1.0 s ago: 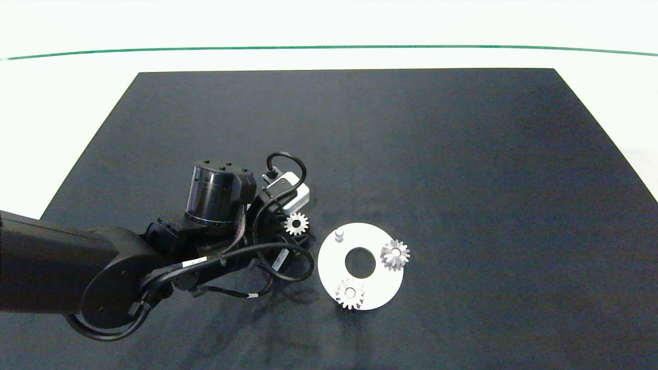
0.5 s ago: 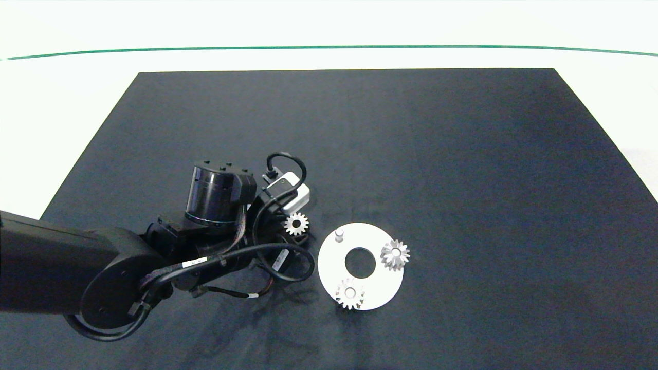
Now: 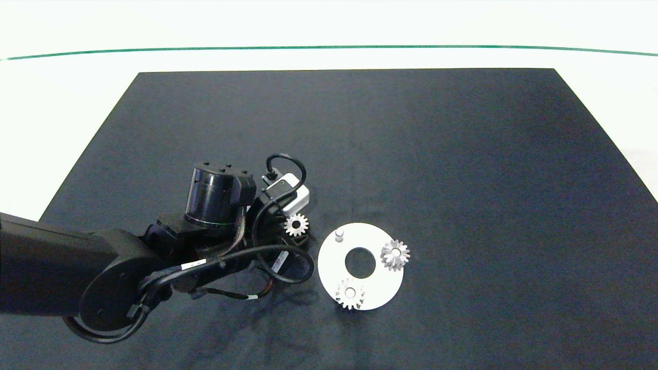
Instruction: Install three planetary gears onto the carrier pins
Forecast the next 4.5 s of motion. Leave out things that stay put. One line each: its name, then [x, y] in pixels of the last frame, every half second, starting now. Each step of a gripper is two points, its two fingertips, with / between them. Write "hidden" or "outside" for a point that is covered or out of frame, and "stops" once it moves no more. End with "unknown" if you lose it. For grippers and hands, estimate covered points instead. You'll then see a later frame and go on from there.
small silver gear: [296, 225] [302, 224] [321, 228] [329, 229] [335, 233] [338, 234] [342, 236] stops
robot's left gripper: [294, 229]/[296, 232] [299, 225]/[301, 228] [320, 230]/[323, 233] [328, 231]/[331, 234] [334, 233]/[336, 235] [335, 234]/[337, 236] [339, 234]/[341, 237] [341, 238]/[344, 241] [325, 217]/[363, 265] [324, 215]/[362, 262]

